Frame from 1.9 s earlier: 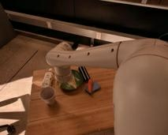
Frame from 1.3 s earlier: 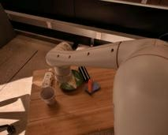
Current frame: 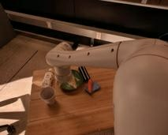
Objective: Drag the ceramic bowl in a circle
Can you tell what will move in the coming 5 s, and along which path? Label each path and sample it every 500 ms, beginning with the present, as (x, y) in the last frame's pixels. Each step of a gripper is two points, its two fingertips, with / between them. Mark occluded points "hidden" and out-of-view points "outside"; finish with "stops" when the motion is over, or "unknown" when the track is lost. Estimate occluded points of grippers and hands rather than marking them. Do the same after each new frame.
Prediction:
robot's right gripper: (59, 89)/(75, 88) (64, 83)/(79, 81) (67, 71)/(81, 68) (68, 71)/(82, 67) (75, 72)/(88, 69) (76, 77)/(88, 75) (77, 81)/(89, 79) (77, 79)/(88, 77) (76, 78)/(87, 76) (79, 78)/(84, 77) (81, 77)/(82, 77)

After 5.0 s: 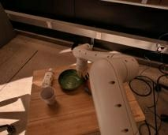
green ceramic bowl: (71, 80) (75, 82) (81, 85) (79, 80) (72, 76) (64, 76) (63, 81) (71, 85) (77, 83) (75, 79) (69, 77)
small orange object: (90, 85) (91, 86) (92, 87) hidden hidden hidden hidden (91, 79) hidden hidden hidden
robot's right gripper: (81, 77)/(82, 77) (85, 78)/(86, 78) (91, 81)/(92, 81) (90, 76)/(91, 76) (82, 73)/(83, 73) (73, 72)/(74, 71) (72, 77)/(73, 76) (82, 82)/(83, 82) (88, 80)/(89, 80) (87, 75)/(87, 75) (79, 72)/(79, 72)

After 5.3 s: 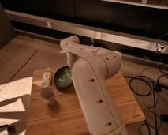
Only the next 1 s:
green ceramic bowl: (65, 77) (68, 80) (69, 81)
robot's right gripper: (73, 75)/(79, 73) (71, 78)/(85, 76) (72, 80)/(86, 78)

